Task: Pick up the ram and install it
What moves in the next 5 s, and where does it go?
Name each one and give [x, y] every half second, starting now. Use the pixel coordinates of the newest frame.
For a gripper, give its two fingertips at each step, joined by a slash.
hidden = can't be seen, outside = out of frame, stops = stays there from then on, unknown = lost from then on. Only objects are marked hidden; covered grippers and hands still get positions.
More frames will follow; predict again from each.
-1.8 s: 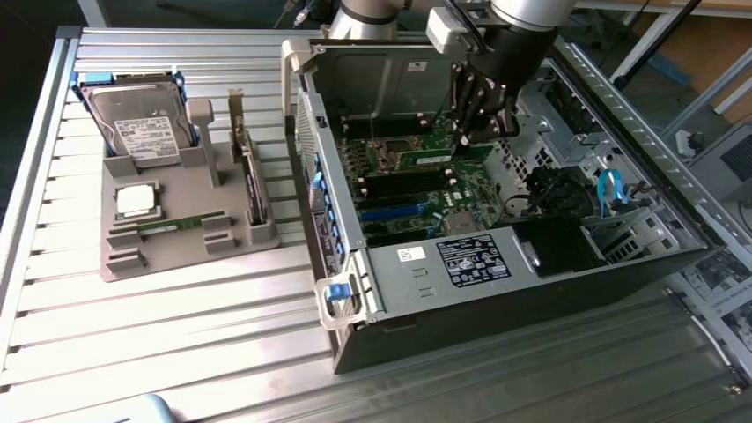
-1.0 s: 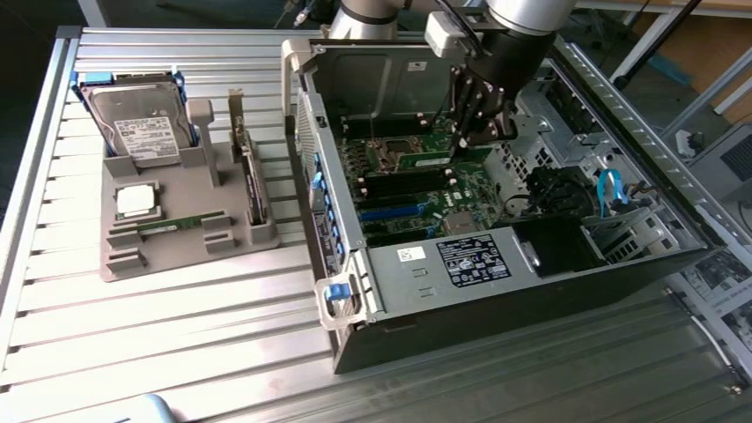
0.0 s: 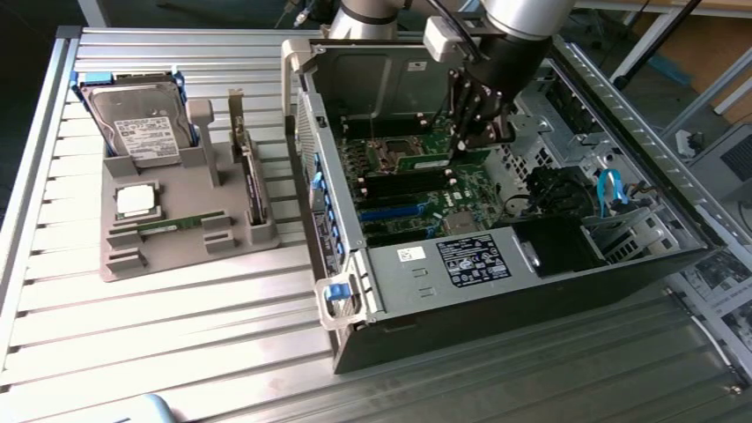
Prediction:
green RAM stick: [444, 161] [442, 162] [442, 164] [442, 165] [441, 167] [439, 169] [437, 170] [435, 172] [433, 173] [430, 175] [426, 176]
gripper: [456, 156]/[457, 158] [455, 157]/[456, 159] [455, 158]/[456, 160] [454, 160]/[455, 162] [453, 162]/[454, 164] [452, 164]/[453, 165] [449, 165]/[450, 167] [447, 167]/[448, 169] [445, 168]/[446, 170] [442, 171]/[443, 173] [439, 173]/[440, 175]

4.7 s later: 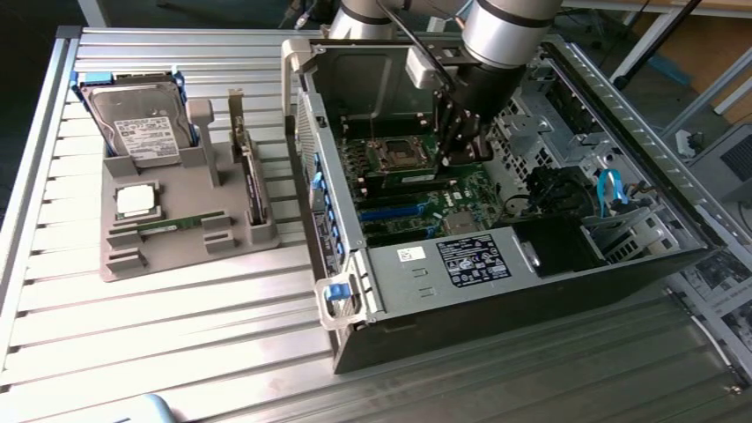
green RAM stick: [429, 175] [425, 176] [422, 175] [420, 176] [417, 177] [415, 175] stops
gripper: [441, 172]/[442, 173] [438, 173]/[439, 175] [434, 171]/[435, 173] [432, 174]/[433, 175] [429, 176]/[430, 177] [427, 174]/[428, 175] stops

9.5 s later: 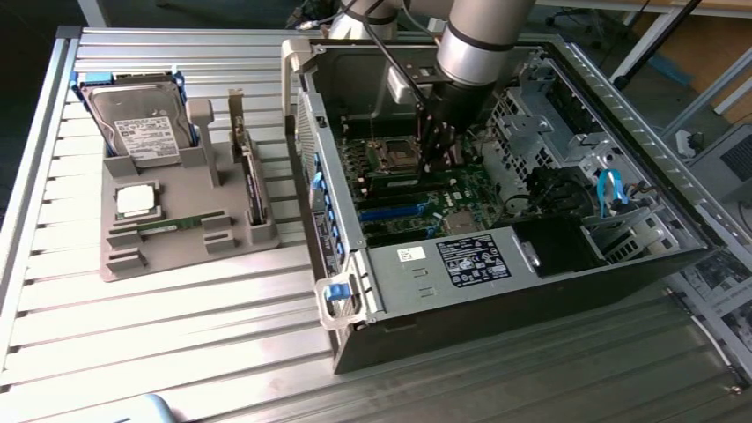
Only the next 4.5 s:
gripper: [425, 178]/[426, 179] [425, 179]/[426, 180] [425, 179]/[426, 180] [426, 178]/[426, 180] [425, 179]/[426, 181] [425, 180]/[426, 182] [425, 180]/[426, 182] [426, 175]/[428, 180] [429, 165]/[432, 170] [435, 157]/[435, 157]

